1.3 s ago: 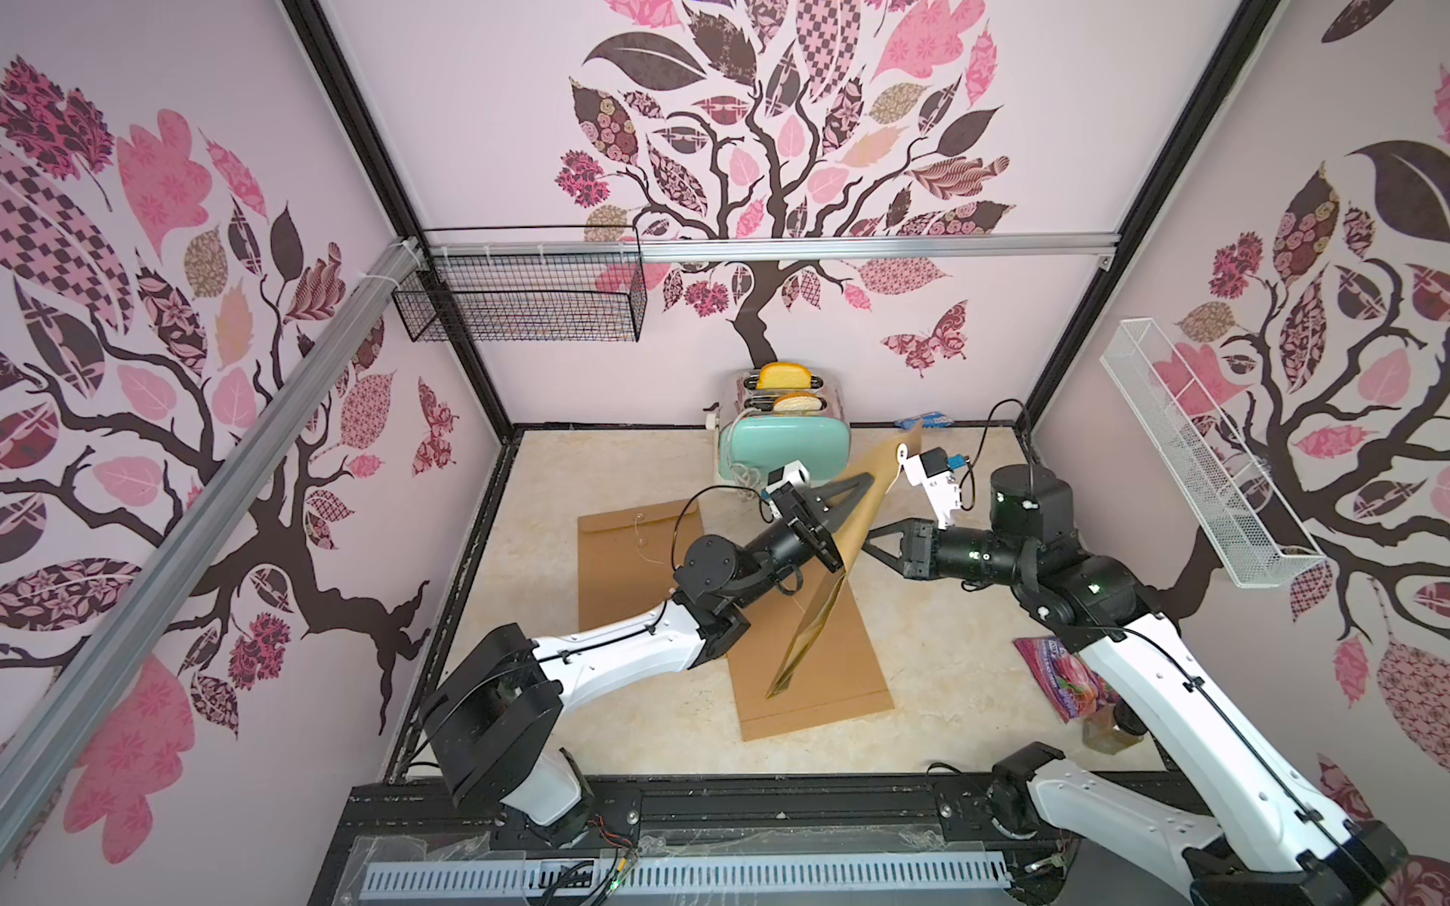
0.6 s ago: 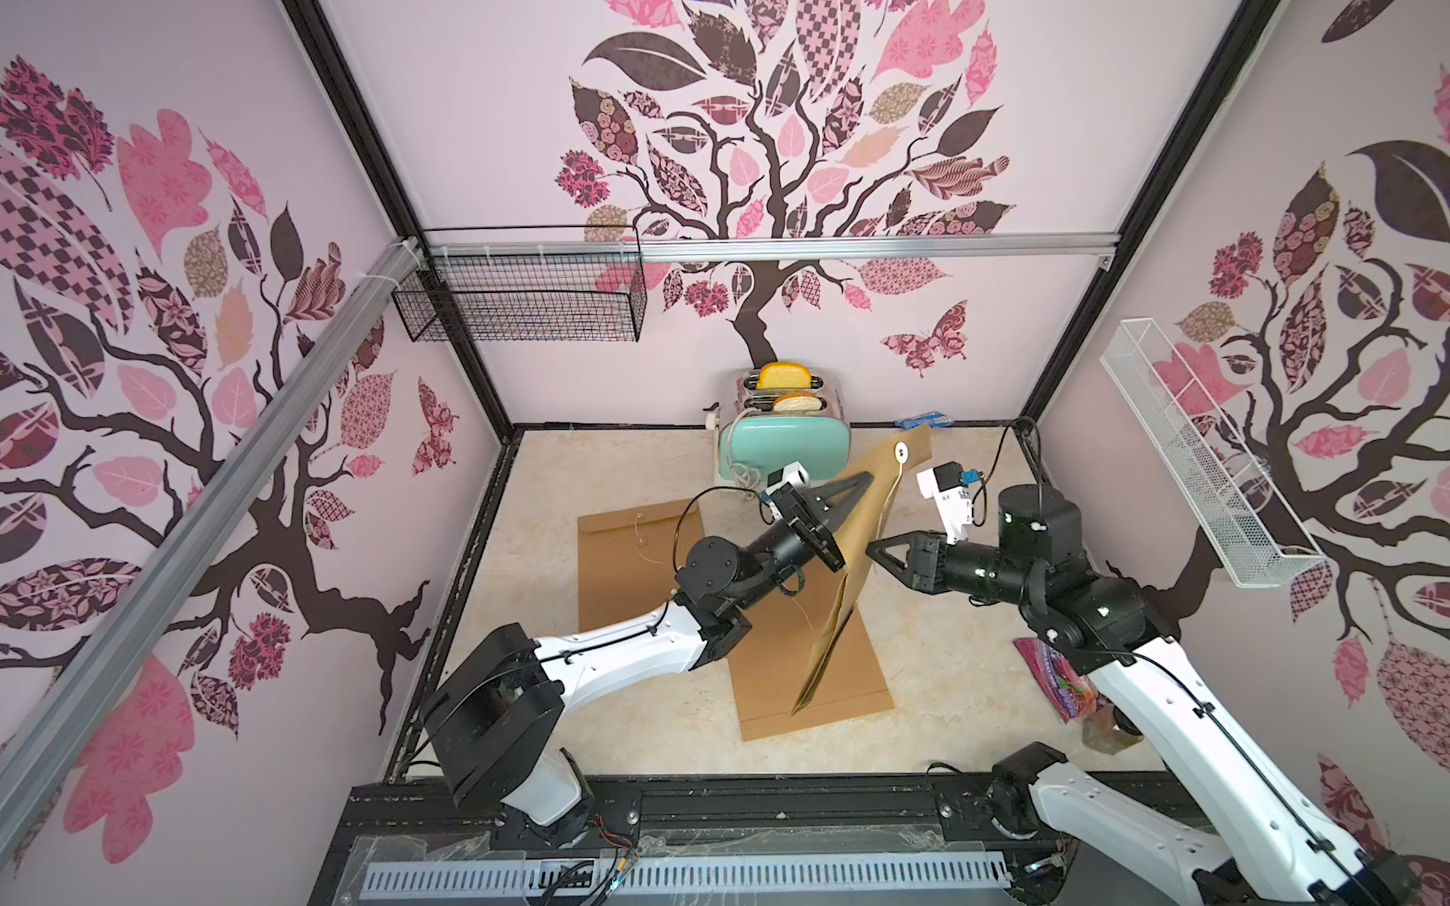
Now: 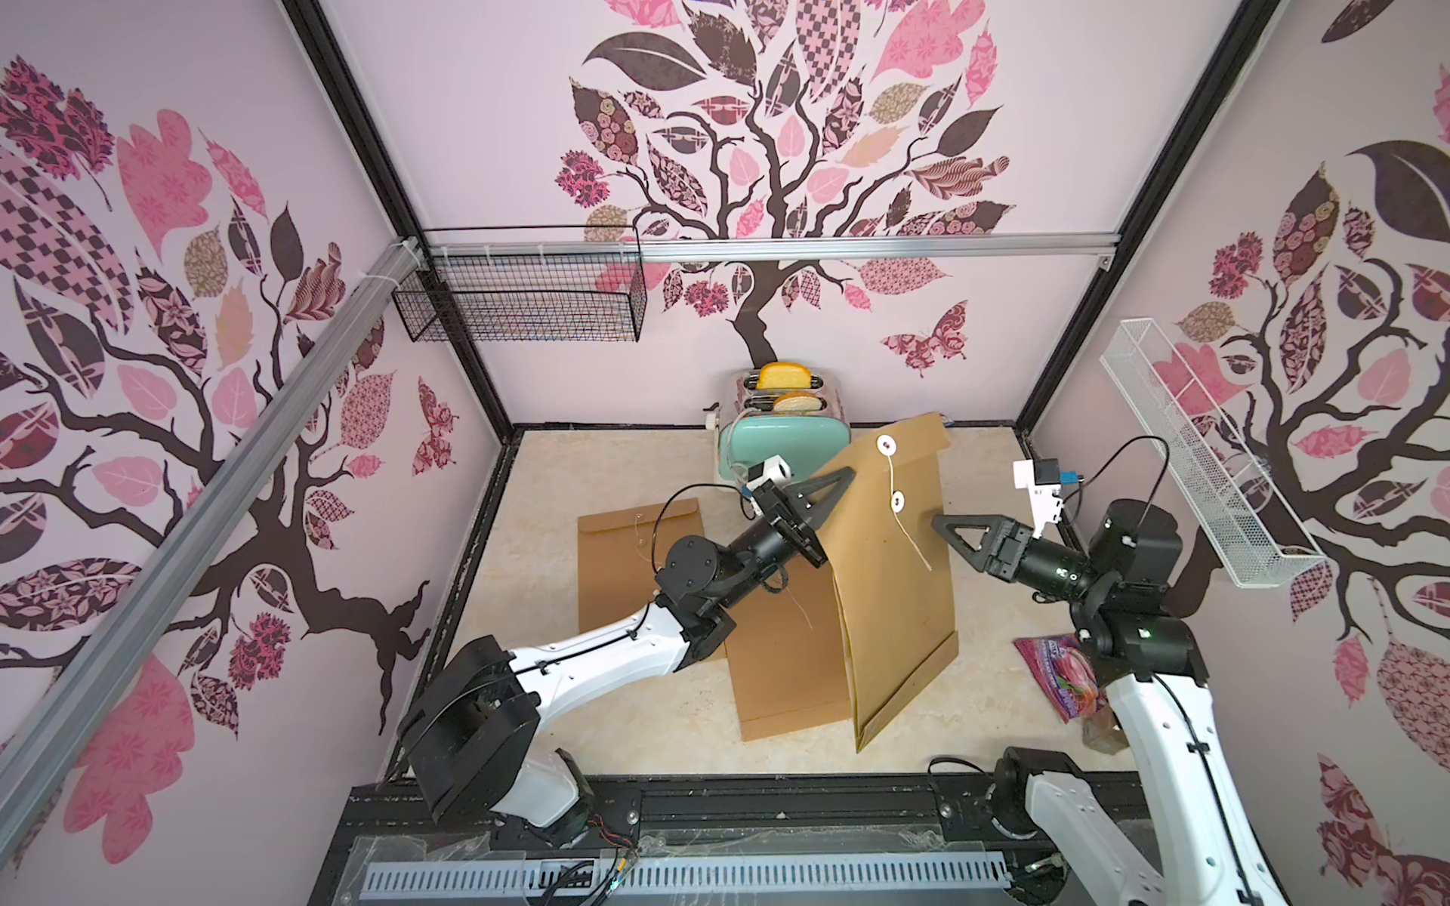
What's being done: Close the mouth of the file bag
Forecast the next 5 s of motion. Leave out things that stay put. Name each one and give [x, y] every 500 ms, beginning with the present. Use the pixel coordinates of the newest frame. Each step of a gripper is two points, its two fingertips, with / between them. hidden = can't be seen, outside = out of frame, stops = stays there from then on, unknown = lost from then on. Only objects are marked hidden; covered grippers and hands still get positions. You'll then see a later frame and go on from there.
brown file bag with white buttons: [886, 575] [874, 576] [878, 582] [883, 588] [878, 593] [873, 572] [921, 584] [950, 596] [950, 598] [939, 601] [936, 602]
robot's left gripper: [854, 475]/[853, 474] [842, 478]/[841, 478] [839, 478]/[838, 477] [836, 478]/[836, 478] [827, 483]/[827, 482] [763, 491]/[750, 452] [756, 495]/[770, 464] [756, 497]/[774, 469] [746, 505]/[763, 477] [747, 506]/[764, 478] [728, 503]/[750, 477]
robot's right gripper: [935, 518]/[945, 524] [954, 454]/[952, 461] [939, 406]/[933, 411] [914, 421]/[909, 422] [912, 434]/[912, 434] [922, 437]/[922, 437] [960, 460]/[961, 461] [964, 481]/[965, 481] [969, 491]/[969, 491] [974, 484]/[987, 489] [971, 474]/[987, 482]

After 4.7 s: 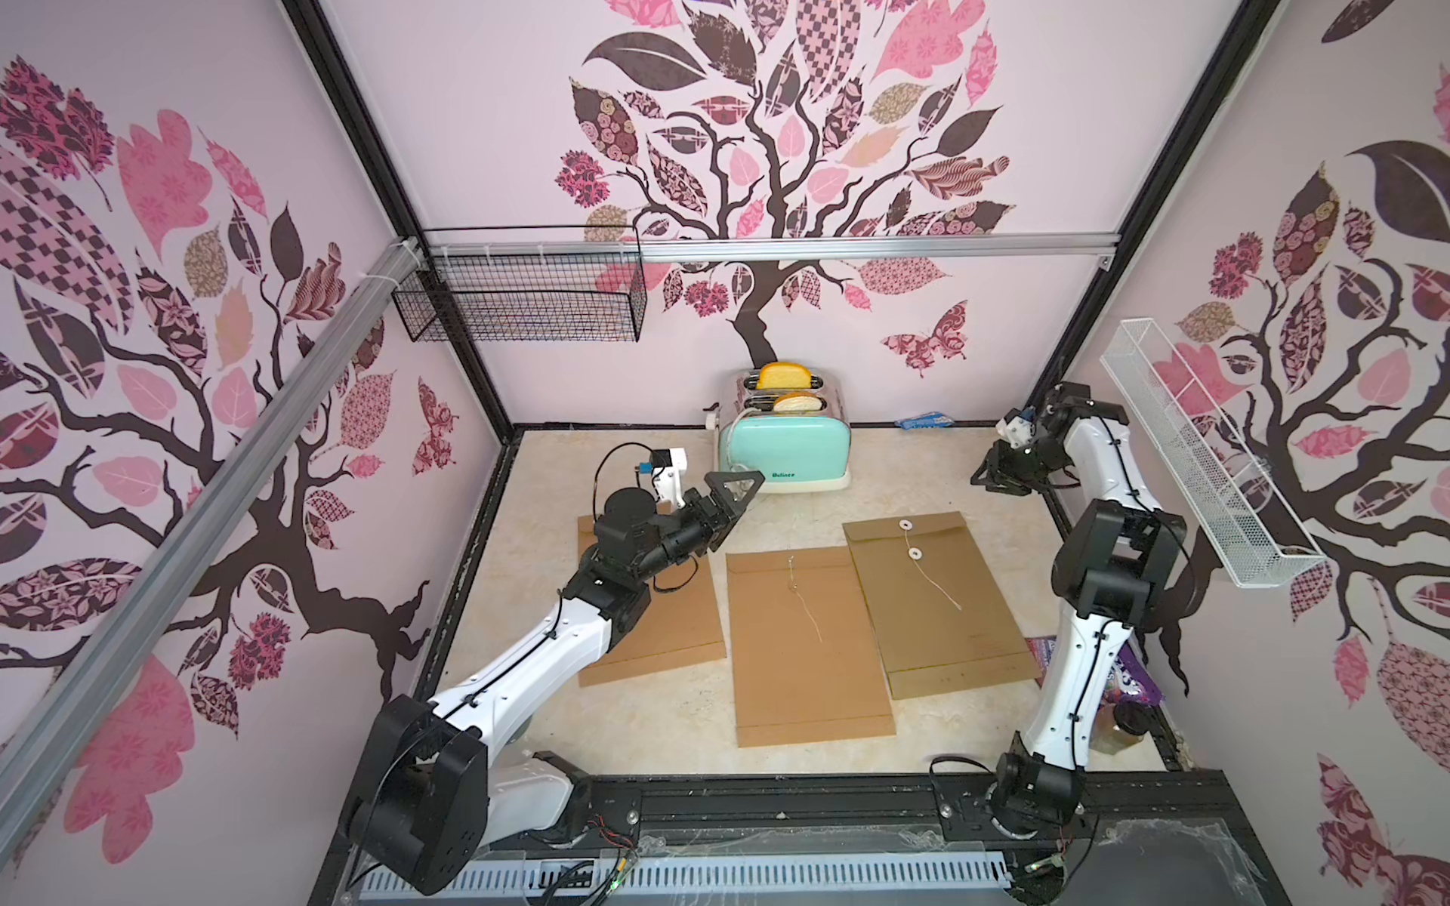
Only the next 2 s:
robot's left gripper: [745, 506]/[763, 478] [713, 496]/[739, 473] [643, 495]/[695, 487] [548, 552]/[604, 542] [559, 546]/[612, 539]
robot's right gripper: [973, 481]/[988, 487] [968, 477]/[986, 487] [937, 543]/[982, 555] [940, 538]/[989, 547] [922, 536]/[972, 539]

